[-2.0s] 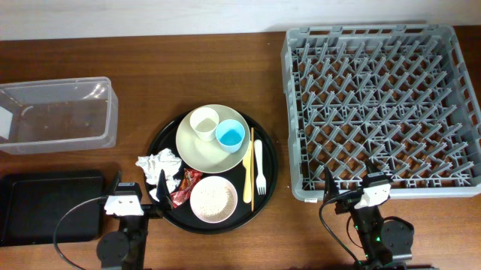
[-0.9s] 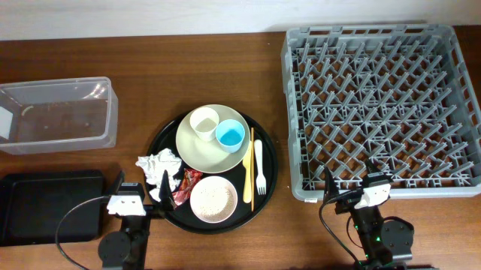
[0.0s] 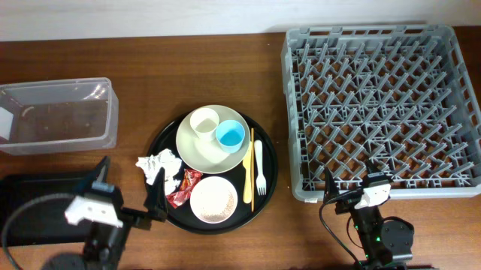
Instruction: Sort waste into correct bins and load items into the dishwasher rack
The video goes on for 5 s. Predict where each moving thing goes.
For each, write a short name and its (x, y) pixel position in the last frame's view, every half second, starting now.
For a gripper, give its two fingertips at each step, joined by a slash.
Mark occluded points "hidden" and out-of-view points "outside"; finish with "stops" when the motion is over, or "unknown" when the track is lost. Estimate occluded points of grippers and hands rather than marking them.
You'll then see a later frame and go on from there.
large crumpled white napkin: (159, 167) (159, 167) (159, 167) (160, 170) (158, 166) (151, 139) (105, 118) (52, 125) (60, 125) (64, 124) (64, 124)
robot's left gripper: (108, 154)/(159, 165) (128, 166)/(153, 165) (149, 196)/(172, 190) (155, 157)/(179, 161) (159, 166)/(181, 169) (171, 159)/(171, 159) (128, 88)/(128, 88) (63, 116)/(63, 116) (48, 114)/(64, 108) (121, 138)/(157, 128) (150, 186)/(174, 182)

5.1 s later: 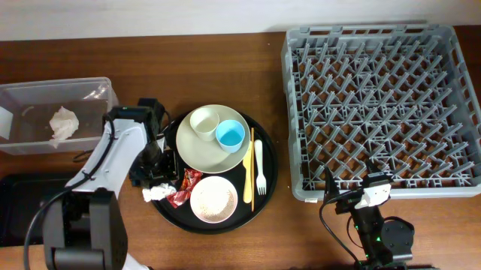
small crumpled white napkin: (159, 192) (146, 168) (133, 145) (120, 128) (107, 123) hidden hidden (104, 121) stops
robot's left gripper: (150, 187)/(173, 183) (156, 193)/(173, 190) (163, 180)/(163, 180) (91, 120)/(91, 120) (79, 110)/(80, 110) (108, 132)/(108, 132) (171, 189)/(179, 188) (163, 200)/(187, 198) (165, 200)/(186, 198) (172, 203)/(180, 202) (175, 214)/(181, 213)

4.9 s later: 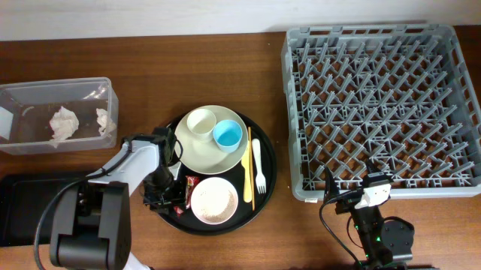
red wrapper: (185, 194) (188, 182) (121, 110) (67, 92) (74, 102) (80, 110) stops
robot's left gripper: (169, 213)/(185, 211) (178, 202)/(178, 202) (103, 122)/(103, 122) (74, 117)/(74, 117) (63, 123)/(76, 114) (66, 128)/(96, 102) (149, 144)/(168, 139) (151, 155)/(166, 152) (149, 159)/(163, 154) (150, 154)/(163, 149) (154, 161)/(167, 156)

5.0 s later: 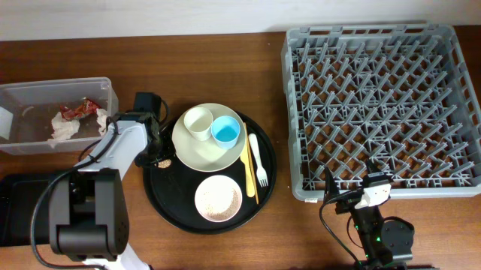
brown food scrap: (162, 160) (162, 164) (159, 165) (160, 165) (107, 171) (46, 204) (46, 216) stops
robot's left gripper: (154, 161)/(167, 156) (153, 167)/(169, 161) (148, 161)/(165, 155) (156, 167)/(168, 163) (116, 164)/(128, 157) (35, 211)/(43, 199) (45, 225)/(50, 212) (45, 194)/(53, 166) (201, 178)/(218, 177) (226, 176)/(240, 178) (239, 170)/(253, 174)

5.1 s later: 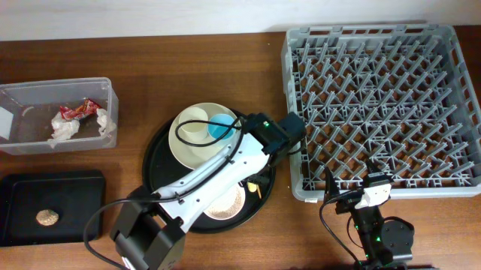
pale pink bowl: (221, 197) (221, 197) (221, 197) (221, 197) (217, 193) (155, 175) (84, 175) (40, 188) (43, 188) (53, 182) (47, 183)
rice: (222, 198) (222, 198) (222, 198) (222, 198) (218, 194) (156, 176) (84, 176) (40, 190) (44, 193) (60, 199) (66, 206)
robot's left gripper: (229, 171)/(246, 175) (235, 183)/(247, 184) (237, 191)/(248, 192) (238, 195)/(247, 196) (242, 195)/(242, 195) (200, 162)/(200, 162) (75, 165)/(75, 165) (49, 167)/(49, 167) (56, 160)/(56, 160) (60, 167)/(60, 167) (52, 181)/(52, 181)

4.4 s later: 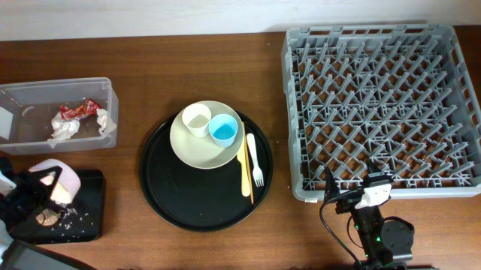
pale pink bowl: (54, 182) (48, 183) (42, 184) (37, 179) (48, 170) (107, 177) (165, 185) (177, 186) stops
rice: (59, 198) (65, 205) (71, 211) stops
robot's left gripper: (60, 169)/(60, 169) (54, 176)/(54, 176) (46, 183)/(46, 183) (40, 178)/(40, 178) (53, 164)/(53, 164) (177, 159)/(177, 159) (185, 183)/(197, 185) (182, 113)/(205, 114) (182, 122)/(200, 117) (178, 121)/(178, 121) (188, 128)/(188, 128)

